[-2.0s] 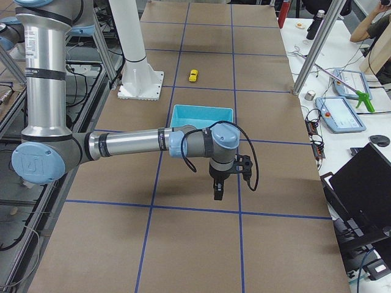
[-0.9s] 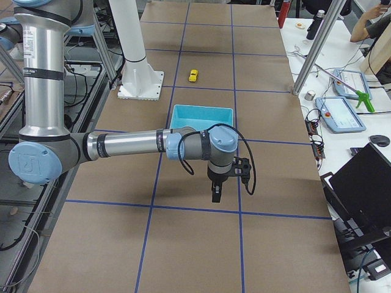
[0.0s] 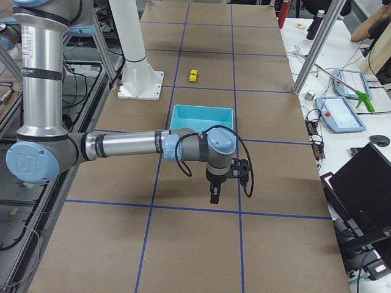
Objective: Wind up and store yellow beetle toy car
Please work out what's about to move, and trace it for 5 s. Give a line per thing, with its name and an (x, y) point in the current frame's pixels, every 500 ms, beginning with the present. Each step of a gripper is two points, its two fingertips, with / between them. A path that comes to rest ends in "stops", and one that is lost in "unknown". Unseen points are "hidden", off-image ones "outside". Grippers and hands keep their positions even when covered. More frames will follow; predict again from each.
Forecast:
robot's left gripper: outside (214, 6)/(210, 10) (219, 19)/(212, 23) (216, 35)/(206, 38) (215, 44)/(203, 47) (216, 55)/(203, 56) (207, 69)/(194, 69) (201, 76)/(188, 76) (200, 77)/(187, 76) stops

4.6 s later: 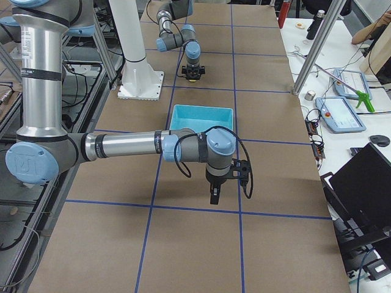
yellow beetle toy car: (193, 76) hidden hidden hidden hidden (216, 52) stops
robot's left gripper: (199, 77)/(187, 77) (198, 79)/(186, 78) (198, 79)/(186, 79) (197, 80)/(188, 80) (199, 78)/(192, 77) (213, 61)/(206, 62) (220, 55)/(213, 55) (219, 54)/(212, 54) (221, 52)/(214, 52) (219, 54)/(213, 54) (218, 56)/(212, 55)

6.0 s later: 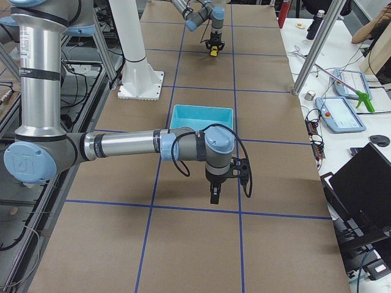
yellow beetle toy car: (214, 51) (213, 50) (211, 49) (211, 47) (211, 45) (211, 44) (210, 42) (209, 40) (211, 39) (214, 39) (219, 44)
robot's left gripper: (217, 56)/(210, 56) (215, 56)/(209, 55) (214, 55)/(208, 54) (214, 53)/(208, 52) (214, 51)/(208, 50) (213, 50)/(207, 49) (212, 48)/(206, 47) (212, 46)/(206, 46) (212, 44)/(206, 44) (216, 45)/(210, 44) (223, 50)/(217, 49)

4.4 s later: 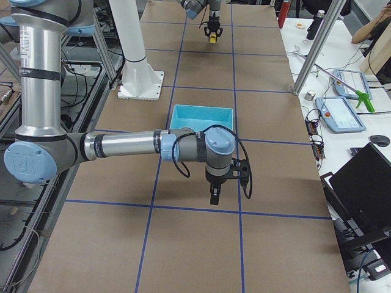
yellow beetle toy car: (213, 38) (218, 43) (219, 48) (216, 51) (213, 54) (212, 53) (211, 52) (211, 51) (211, 50) stops
robot's left gripper: (215, 44)/(209, 44) (222, 48)/(216, 48) (220, 56)/(214, 57) (216, 60)/(210, 60) (216, 60)/(209, 60) (215, 59)/(209, 58) (215, 58)/(208, 58) (214, 57)/(208, 57) stops

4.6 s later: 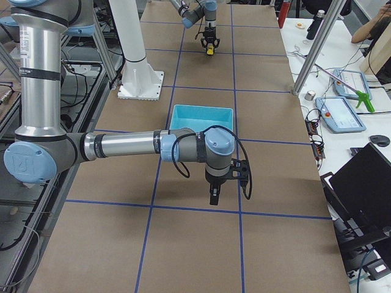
yellow beetle toy car: (210, 49) (210, 48) (210, 46) (210, 45) (210, 43) (210, 42) (210, 43) (210, 44) (202, 64) (188, 95) (185, 103)
robot's left gripper: (213, 56)/(207, 55) (213, 54)/(207, 54) (213, 52)/(206, 52) (213, 51)/(206, 51) (212, 49)/(206, 49) (213, 48)/(207, 47) (213, 46)/(207, 46) (216, 44)/(208, 44) (220, 40)/(209, 40) (221, 35)/(211, 36) (218, 27)/(210, 30)

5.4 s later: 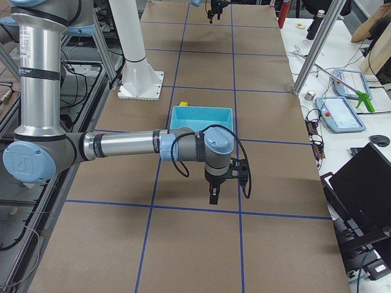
robot's left gripper: (218, 18)/(212, 22) (218, 9)/(216, 13) outside/(217, 4) outside outside outside stops
robot's right gripper: (215, 181)/(213, 202) (218, 179)/(217, 200) (227, 170)/(230, 190) (235, 147)/(241, 165) (230, 116)/(236, 132) (211, 84)/(219, 97) (191, 71)/(204, 80) (184, 82)/(199, 85) (181, 89)/(196, 91) (178, 96)/(193, 98) (175, 101)/(189, 103)

